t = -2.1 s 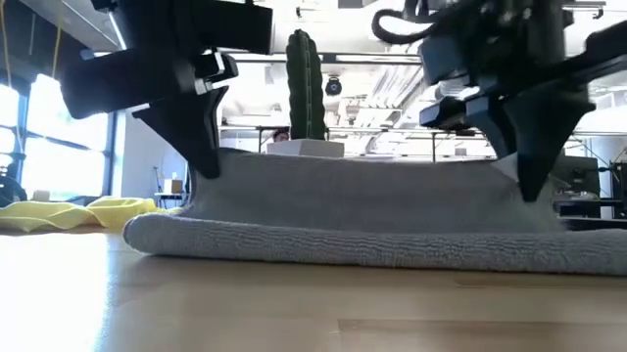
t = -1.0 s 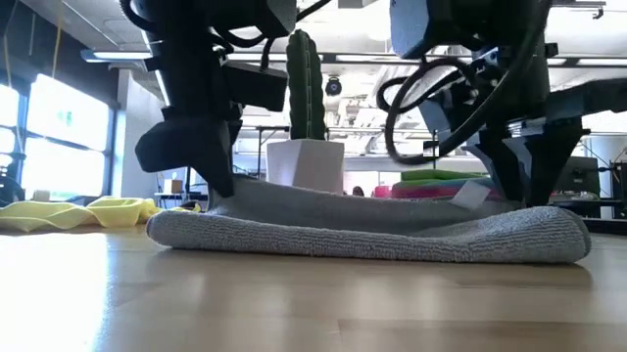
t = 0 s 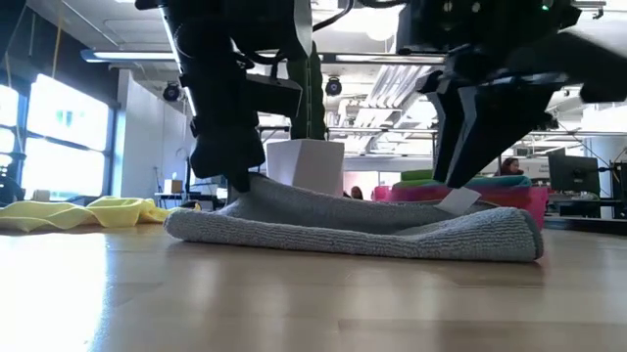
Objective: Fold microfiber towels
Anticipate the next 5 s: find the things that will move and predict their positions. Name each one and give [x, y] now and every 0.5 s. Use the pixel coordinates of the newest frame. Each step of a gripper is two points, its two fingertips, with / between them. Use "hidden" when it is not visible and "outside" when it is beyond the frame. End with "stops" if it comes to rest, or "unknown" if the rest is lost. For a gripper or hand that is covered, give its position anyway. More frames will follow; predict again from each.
gray microfiber towel: [355, 225] [354, 225] [354, 229] [354, 233] [354, 239] [351, 239] [341, 241] [346, 241] [348, 242] [348, 242] [351, 236]
robot's left gripper: [242, 187]/[242, 187] [245, 180]/[245, 180] [246, 178]/[246, 178] [246, 178]/[246, 184] [239, 189]/[233, 202] [254, 211]/[247, 224] [218, 230]/[205, 245] [257, 189]/[245, 203] [388, 176]/[381, 198] [416, 251]/[414, 276] [402, 271]/[402, 272]
robot's right gripper: [451, 186]/[439, 180] [415, 210]/[404, 203] [414, 220]/[406, 212] [457, 221]/[444, 214] [501, 230]/[480, 224] [501, 213]/[482, 204] [498, 260]/[478, 250] [531, 222]/[506, 214] [566, 226]/[535, 215] [570, 228]/[538, 216] [551, 222]/[521, 211]

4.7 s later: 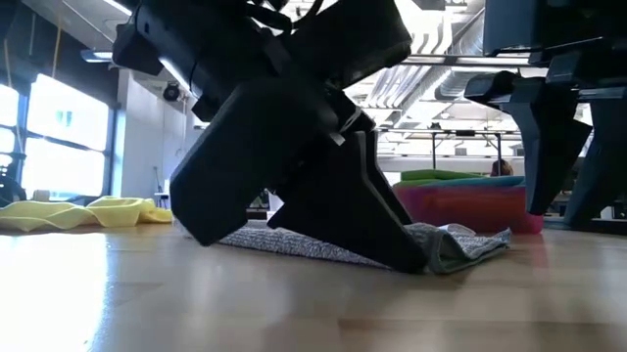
gray microfiber towel: [348, 242] [353, 233] [350, 218] [344, 206] [334, 196] [321, 160] [313, 96] [344, 85] [342, 83] [352, 80] [351, 76]
robot's left gripper: [411, 250]/[411, 272] [398, 238]/[398, 239] [393, 175]/[393, 175] [371, 136]/[371, 136] [334, 124]/[334, 124] [324, 102]/[324, 102] outside outside outside outside outside
robot's right gripper: [569, 228]/[536, 216] [507, 196]/[480, 186] [439, 158]/[421, 152] [435, 222]/[422, 206] [425, 236]/[417, 220] [440, 172]/[440, 172] outside [395, 15]/[395, 15] outside outside outside

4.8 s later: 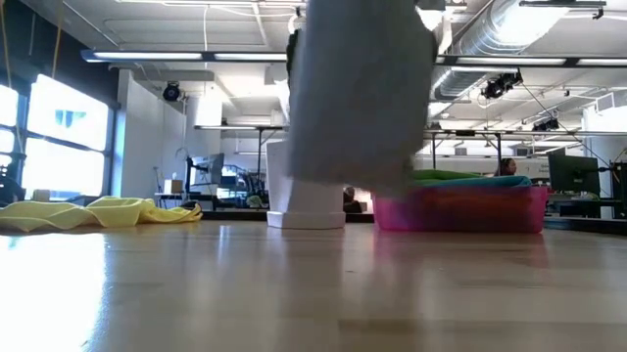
gray microfiber towel: [361, 78] [337, 73] [332, 74] [352, 83] [367, 100] [434, 153] [422, 177] [367, 209] [354, 216] [354, 233] [354, 233]
robot's left gripper: outside outside outside outside [350, 4]/[350, 4] [401, 72]/[401, 72] [359, 133]/[359, 133] [304, 178]/[304, 178] [295, 186]/[295, 186] [272, 168]/[270, 182] [205, 182]/[188, 196]
robot's right gripper: outside outside outside outside [436, 34]/[436, 34] [592, 136]/[592, 136] [519, 133]/[519, 133] [410, 168]/[410, 168] [389, 186]/[387, 186] [405, 173]/[394, 166] [435, 198]/[419, 189]

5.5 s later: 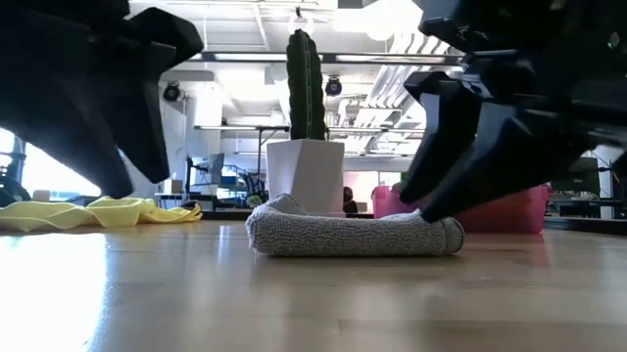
gray microfiber towel: [354, 233] [354, 233] [354, 233] [345, 233] [348, 232] [357, 219] [368, 198] [391, 165] [438, 150] [431, 151] [441, 166]
robot's left gripper: [158, 177]/[126, 191] [144, 175]/[116, 188] [109, 166]/[72, 179] [118, 165]/[82, 177] [122, 163]/[88, 176] [128, 158]/[100, 172] [170, 149]/[155, 164] [190, 139]/[180, 154] [201, 137]/[192, 152] stops
robot's right gripper: [424, 217]/[405, 201] [412, 204]/[399, 194] [429, 233]/[394, 198] [408, 260]/[387, 225] [402, 256]/[401, 255] [409, 186]/[409, 185] [393, 162]/[393, 162] [416, 132]/[416, 132] [436, 122]/[436, 122] [426, 116]/[426, 116] [461, 169]/[461, 169]

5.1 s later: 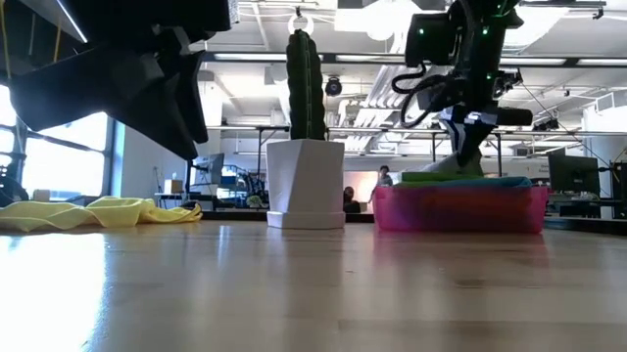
gray microfiber towel: [443, 169] [449, 161] [436, 156] [452, 165] stops
yellow microfiber towel: [93, 214] [93, 214] [93, 214] [93, 214] [93, 214] [93, 214] [93, 214] [93, 214] [103, 216] [149, 223] [172, 230]
robot's left gripper: [201, 138]/[192, 153] [200, 138]/[191, 153] [200, 138]/[191, 153] [200, 138]/[192, 153] [203, 136]/[192, 151] [167, 120]/[157, 134] [123, 148]/[127, 154] [124, 188]/[135, 193] [123, 217]/[134, 223] [195, 222]/[204, 221] [236, 237]/[238, 231]
robot's right gripper: [459, 167]/[459, 167] [452, 153]/[452, 153] [445, 136]/[445, 136] [491, 173]/[488, 171] [469, 130]/[466, 128] [478, 138]/[474, 136] [485, 152]/[484, 149] [441, 85]/[439, 92] [457, 87]/[449, 96] [460, 85]/[450, 93] [506, 43]/[478, 59]

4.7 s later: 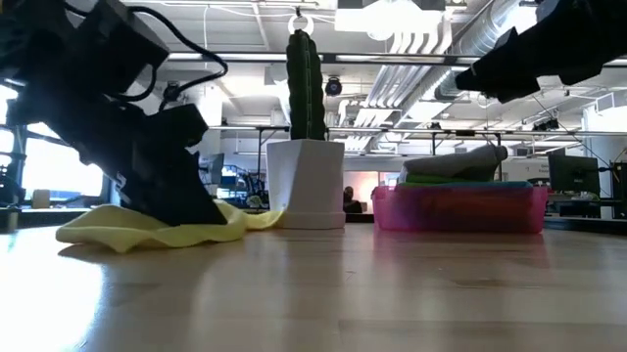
yellow microfiber towel: [167, 226] [176, 232] [185, 239] [190, 253] [193, 269] stops
robot's left gripper: [211, 231]/[218, 227] [254, 194]/[241, 180] [267, 170]/[269, 173] [230, 244]/[230, 246] [307, 236]/[298, 233] [338, 86]/[308, 42] [184, 181]/[125, 167] [199, 238]/[180, 240] [192, 252]/[175, 259] [194, 251]/[175, 259] [203, 250]/[186, 258]
robot's right gripper: [471, 71]/[457, 82] [504, 46]/[476, 61] [505, 56]/[478, 71] [506, 62]/[480, 76] [513, 87]/[486, 97] [502, 83]/[479, 97] [464, 80]/[451, 95] [431, 152]/[415, 148] [430, 227]/[414, 209] [449, 248]/[428, 232] [433, 244]/[416, 228]

